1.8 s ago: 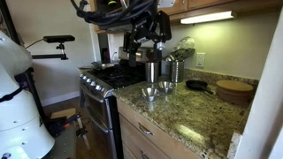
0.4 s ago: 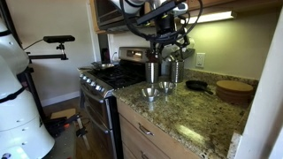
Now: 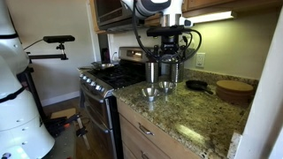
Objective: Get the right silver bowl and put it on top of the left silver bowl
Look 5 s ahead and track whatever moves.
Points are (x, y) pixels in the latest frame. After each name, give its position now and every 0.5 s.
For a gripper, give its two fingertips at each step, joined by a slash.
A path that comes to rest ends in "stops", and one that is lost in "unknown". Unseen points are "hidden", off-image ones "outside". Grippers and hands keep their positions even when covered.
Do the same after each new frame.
small silver bowl: (150, 94) (150, 94) (150, 94) (150, 94) (150, 94) (150, 94) (150, 94) (150, 94) (152, 94) (156, 94) (160, 92)
gripper: (179, 69)/(162, 67) (171, 77)/(156, 72) (166, 82)/(152, 76) (167, 88)/(154, 83) (171, 93)/(157, 88) (169, 94)/(155, 89) (166, 96)/(153, 91) (164, 100)/(153, 96) (161, 100)/(156, 99) (163, 98)/(162, 97) (172, 96)/(171, 96)

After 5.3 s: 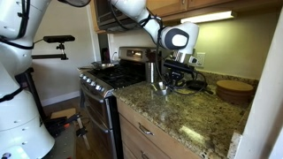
small silver bowl: (161, 89) (165, 82) (164, 81) (164, 81) (163, 80) (162, 80) (162, 80) (162, 82) (163, 83) (163, 85) (164, 86)
gripper: (172, 92)/(171, 92) (177, 84)/(176, 84) (174, 83)/(173, 83) (173, 84)/(172, 83) (172, 82)/(172, 81) (170, 82)/(169, 82) (170, 82)/(170, 82) (170, 83)/(169, 82) (172, 85)/(171, 85) (176, 85)/(170, 84) (182, 85)/(170, 82)

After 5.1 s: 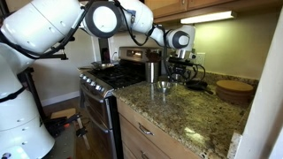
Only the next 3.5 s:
gripper: (183, 85)/(171, 82) (189, 82)/(175, 80) (185, 83)/(170, 80) (180, 82)/(165, 78) (174, 85)/(159, 81) (169, 80)/(154, 76) (164, 75)/(149, 71) (167, 66)/(151, 66)

